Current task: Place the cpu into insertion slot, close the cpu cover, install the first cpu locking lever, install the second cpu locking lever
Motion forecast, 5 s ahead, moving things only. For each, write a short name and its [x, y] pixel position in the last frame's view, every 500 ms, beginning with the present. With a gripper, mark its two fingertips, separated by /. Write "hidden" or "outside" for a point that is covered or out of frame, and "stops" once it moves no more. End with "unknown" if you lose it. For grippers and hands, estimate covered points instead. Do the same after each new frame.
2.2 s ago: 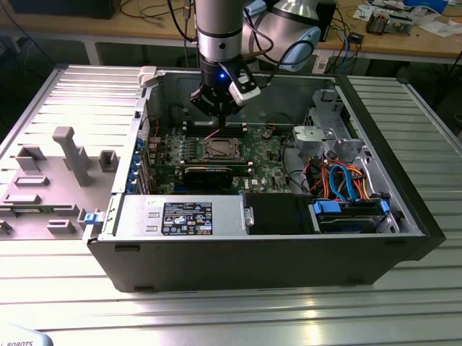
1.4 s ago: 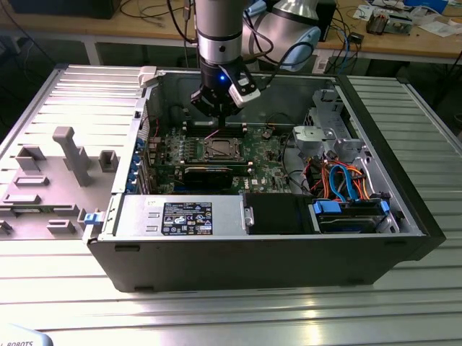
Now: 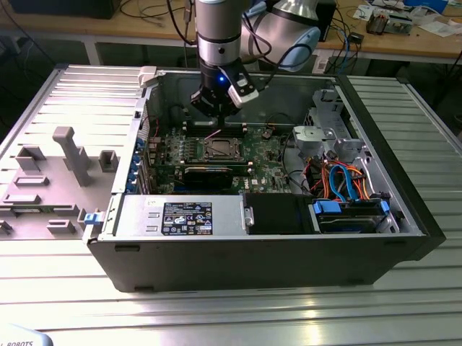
gripper: [221, 127]/[220, 127] [223, 129]/[222, 129] [224, 130]/[224, 130] [227, 132]/[226, 132] [227, 133]/[227, 133] [228, 135]/[228, 135] stops

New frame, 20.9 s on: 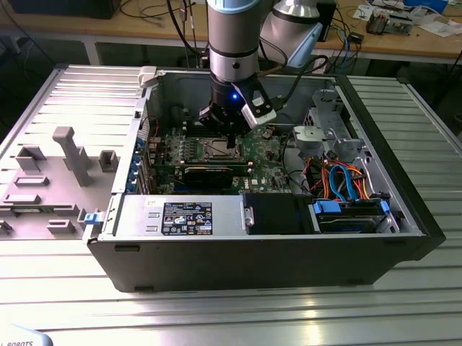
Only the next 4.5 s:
gripper: [231, 146]/[231, 146] [231, 146]/[231, 146] [231, 146]/[230, 146] [217, 150]/[217, 150] [210, 154]/[209, 154] [206, 155]/[206, 155] stops

